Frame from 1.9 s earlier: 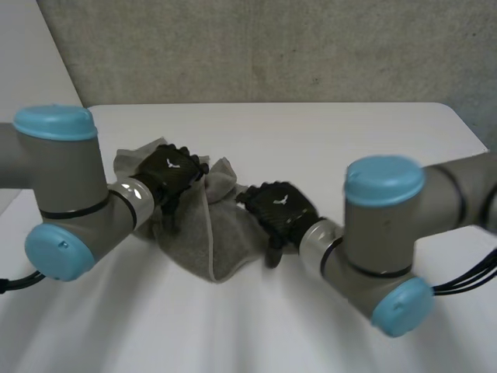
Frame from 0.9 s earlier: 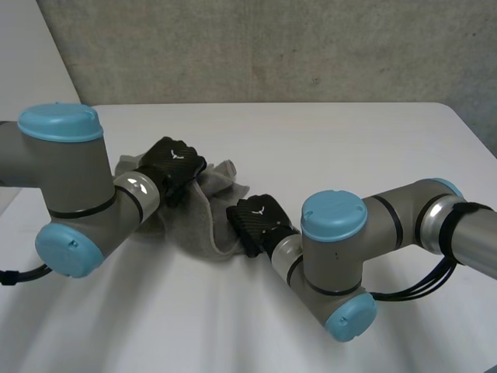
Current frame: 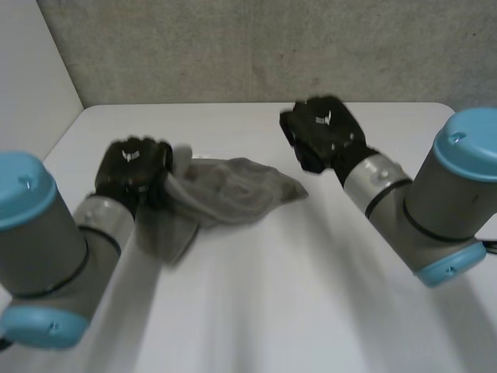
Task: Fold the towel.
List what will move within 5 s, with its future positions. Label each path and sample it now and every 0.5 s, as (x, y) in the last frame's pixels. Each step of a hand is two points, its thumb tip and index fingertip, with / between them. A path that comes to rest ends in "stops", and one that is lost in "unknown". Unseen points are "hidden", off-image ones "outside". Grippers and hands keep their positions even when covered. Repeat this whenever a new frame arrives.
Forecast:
grey towel: (214, 199) (221, 205) (230, 210) (242, 215) (237, 82) (266, 154) (282, 189) (289, 196) (289, 194) (262, 218) (262, 218)
left hand: (155, 205)/(167, 173) (172, 227)/(191, 184) (183, 232)/(203, 186) (185, 212)/(199, 175) (155, 65)/(163, 38) (179, 230)/(200, 180) (218, 239)/(244, 183) (242, 225)/(273, 176) (224, 207)/(248, 176) (171, 280)/(200, 232) (180, 276)/(216, 237)
right hand: (309, 168)/(287, 131) (284, 217)/(266, 183) (285, 232)/(268, 201) (327, 197)/(302, 170) (351, 72)/(334, 39) (354, 206)/(330, 156) (375, 255)/(349, 211) (391, 261)/(365, 225) (388, 264)/(362, 228) stops

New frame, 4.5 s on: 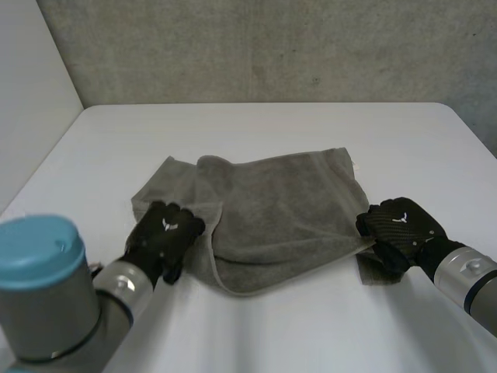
grey towel: (262, 218) (262, 218) (262, 218) (272, 206) (268, 218) (244, 144) (229, 113) (245, 194) (245, 195) (249, 197) (252, 200)
left hand: (171, 280)/(200, 232) (180, 276)/(216, 237) (189, 273)/(231, 243) (167, 224)/(206, 183) (148, 211)/(175, 167) (126, 136)/(135, 96) (128, 146)/(138, 91) (134, 236)/(148, 190) (125, 232)/(137, 187) (118, 228)/(130, 183) (112, 224)/(123, 179)
right hand: (388, 267)/(361, 229) (388, 268)/(361, 230) (388, 269)/(360, 231) (399, 235)/(373, 201) (390, 212)/(361, 182) (363, 145)/(331, 106) (341, 163)/(304, 125) (349, 256)/(318, 223) (365, 250)/(340, 211) (385, 247)/(358, 210) (404, 244)/(376, 209)

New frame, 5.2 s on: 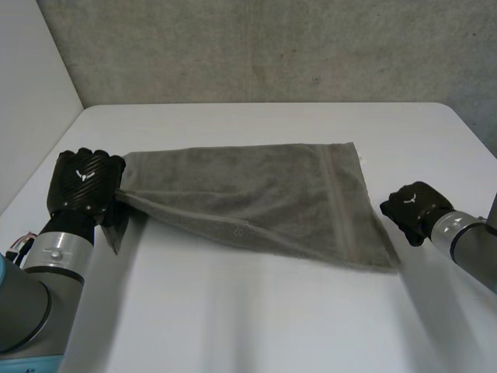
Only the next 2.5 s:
grey towel: (253, 201) (251, 205) (250, 206) (249, 206) (247, 207) (245, 209)
left hand: (109, 222)/(120, 177) (113, 231)/(125, 185) (114, 235)/(127, 190) (114, 235)/(127, 190) (113, 239)/(127, 193) (111, 244)/(126, 197)
right hand: (412, 242)/(384, 209) (398, 268)/(365, 223) (393, 274)/(362, 229) (386, 261)/(363, 228) (385, 249)/(365, 223) (394, 244)/(374, 218)

